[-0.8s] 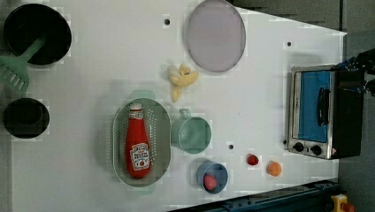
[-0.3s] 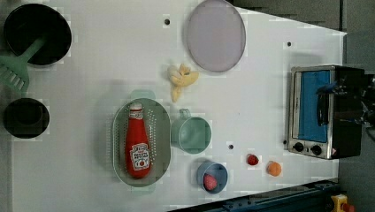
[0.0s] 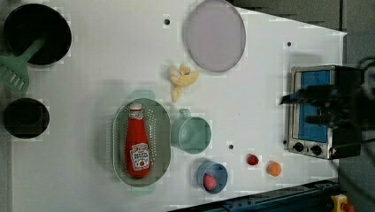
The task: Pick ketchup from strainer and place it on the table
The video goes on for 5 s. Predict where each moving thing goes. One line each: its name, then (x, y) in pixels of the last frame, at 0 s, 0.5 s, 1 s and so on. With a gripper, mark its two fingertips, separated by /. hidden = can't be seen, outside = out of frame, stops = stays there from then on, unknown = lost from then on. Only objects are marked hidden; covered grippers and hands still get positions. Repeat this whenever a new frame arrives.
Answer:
red ketchup bottle: (138, 143) (138, 143) (138, 143) (138, 143) (138, 143) (137, 143) (148, 142) (176, 132) (227, 101) (275, 87) (280, 99)
robot gripper: (281, 101)/(306, 119) (188, 148)/(199, 150) (141, 162)/(150, 165) (132, 151)/(144, 153) (127, 147)/(141, 148) (127, 146)/(140, 147) (139, 145)/(150, 146) (166, 135)/(179, 137) (219, 104)/(235, 109) (270, 87)/(287, 95) (277, 96)/(292, 106)

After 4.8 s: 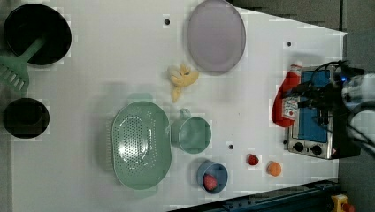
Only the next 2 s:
red ketchup bottle: (287, 97) (269, 102) (251, 106) (244, 108) (244, 108)
robot gripper: (282, 95)/(298, 104) (268, 98)/(284, 108) (254, 101)/(271, 112) (284, 90)/(300, 107) (343, 69)/(357, 95)

